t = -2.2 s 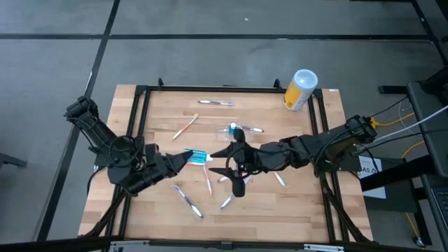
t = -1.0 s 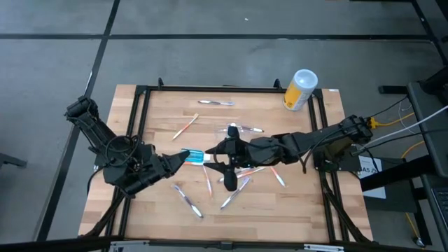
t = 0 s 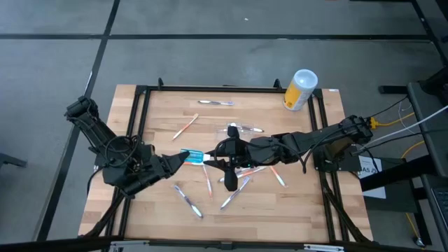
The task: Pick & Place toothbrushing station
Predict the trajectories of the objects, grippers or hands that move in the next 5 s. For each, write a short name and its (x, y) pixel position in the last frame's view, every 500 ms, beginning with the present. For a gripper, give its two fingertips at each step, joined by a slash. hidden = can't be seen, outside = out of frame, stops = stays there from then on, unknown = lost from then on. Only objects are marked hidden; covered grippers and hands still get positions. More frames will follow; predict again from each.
blue mouthwash bottle: (195, 156) (210, 156) (224, 157) (238, 145) (244, 133) (247, 131) (247, 127) (246, 126) hidden hidden (234, 125)
robot's left gripper: (190, 153)/(189, 152) (182, 155)/(182, 155) (184, 167)/(186, 172) (202, 183)/(207, 189) (204, 180)/(209, 186) (206, 180)/(211, 185) (206, 178)/(211, 184) (207, 175)/(212, 180) (210, 181)/(215, 186) stops
robot's right gripper: (204, 161)/(205, 155) (205, 159)/(206, 153) (231, 165)/(232, 159) (240, 144)/(242, 139) (251, 137)/(253, 132) (248, 127)/(250, 123) (250, 128)/(251, 124) (248, 128)/(250, 124) (238, 122)/(239, 117) (236, 121)/(239, 118) (235, 124)/(239, 122)

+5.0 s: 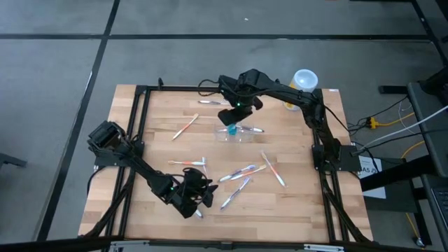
robot's right gripper: (235, 124)/(239, 122) (239, 133)/(243, 131) (238, 128)/(243, 127) (236, 123)/(241, 122) (240, 125)/(244, 124) (237, 125)/(242, 125) stops

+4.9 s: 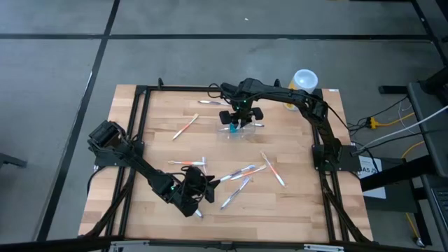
robot's left gripper: (215, 176)/(220, 180) (215, 176)/(220, 180) (215, 176)/(220, 180) (215, 176)/(220, 180) (215, 176)/(220, 180) (215, 176)/(220, 180) (216, 175)/(221, 179) (214, 170)/(218, 178) (196, 139)/(199, 148) (184, 103)/(186, 110) (206, 94)/(207, 99)
robot's right gripper: (236, 128)/(240, 128) (236, 128)/(241, 128) (236, 128)/(241, 128) (232, 129)/(238, 129) (232, 129)/(237, 129) (231, 129)/(238, 129) (226, 120)/(233, 120) (229, 126)/(232, 120) (249, 171)/(247, 160) (257, 189)/(258, 179) (258, 163)/(260, 155)

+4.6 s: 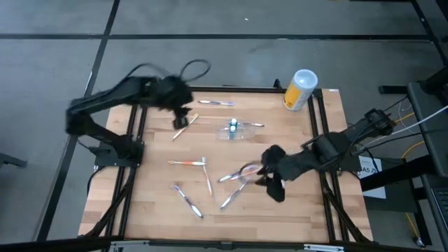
purple and white toothbrush: (216, 103) (216, 103) (216, 103) (217, 103) (218, 102) (222, 95) (227, 91) (233, 94) (232, 101) (231, 122) (218, 153)
robot's left gripper: (189, 102)/(191, 108) (207, 96)/(208, 101) (223, 96)/(224, 101) (226, 97)/(227, 102) (229, 104)/(230, 108) (230, 99)/(230, 99) (235, 79)/(235, 79) (240, 86)/(240, 86) (238, 101)/(238, 101) (232, 109)/(232, 109) (216, 147)/(216, 147)
robot's right gripper: (256, 183)/(257, 174) (258, 161)/(260, 154) (258, 159)/(260, 151) (258, 159)/(260, 152) (258, 160)/(260, 152) (258, 161)/(260, 154) (259, 164)/(261, 157) (267, 164)/(269, 155) (274, 169)/(275, 160) stops

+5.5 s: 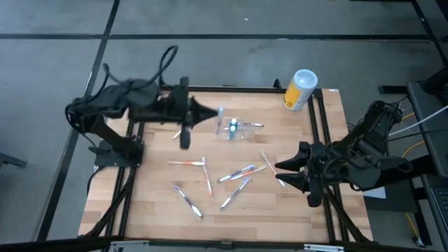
purple and white toothbrush: (220, 120) (221, 116) (222, 113) (223, 111) (224, 116) (225, 118) stops
orange and white toothbrush: (186, 127) (186, 127) (186, 127) (186, 127) (186, 127) (186, 127) (186, 127) (186, 127) (186, 126) (186, 126) (197, 123)
robot's left gripper: (218, 114)/(218, 114) (219, 105)/(219, 105) (215, 101)/(215, 101) (224, 106)/(224, 106) (225, 112)/(225, 112) (222, 111)/(226, 112) (205, 105)/(211, 108) (180, 128)/(184, 131) (177, 134)/(181, 137) (179, 136)/(181, 138) (188, 136)/(189, 136)

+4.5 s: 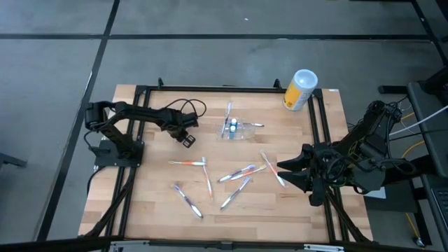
orange and white toothbrush: (186, 126) (197, 123) (210, 127) (223, 137) (231, 143) (225, 141) (222, 148) (225, 148) (229, 149) stops
robot's left gripper: (179, 136)/(181, 138) (188, 136)/(189, 136) (210, 136)/(210, 136) (225, 155)/(225, 156) (231, 162)/(231, 162) (225, 155)/(225, 156) (222, 162)/(222, 163) (228, 166)/(229, 167) stops
robot's right gripper: (278, 174)/(277, 165) (276, 178)/(275, 168) (258, 173)/(259, 165) (232, 152)/(233, 146) (227, 147)/(228, 142) (228, 147)/(229, 142) (228, 148)/(229, 143) (228, 148)/(229, 142) (228, 147)/(229, 144) stops

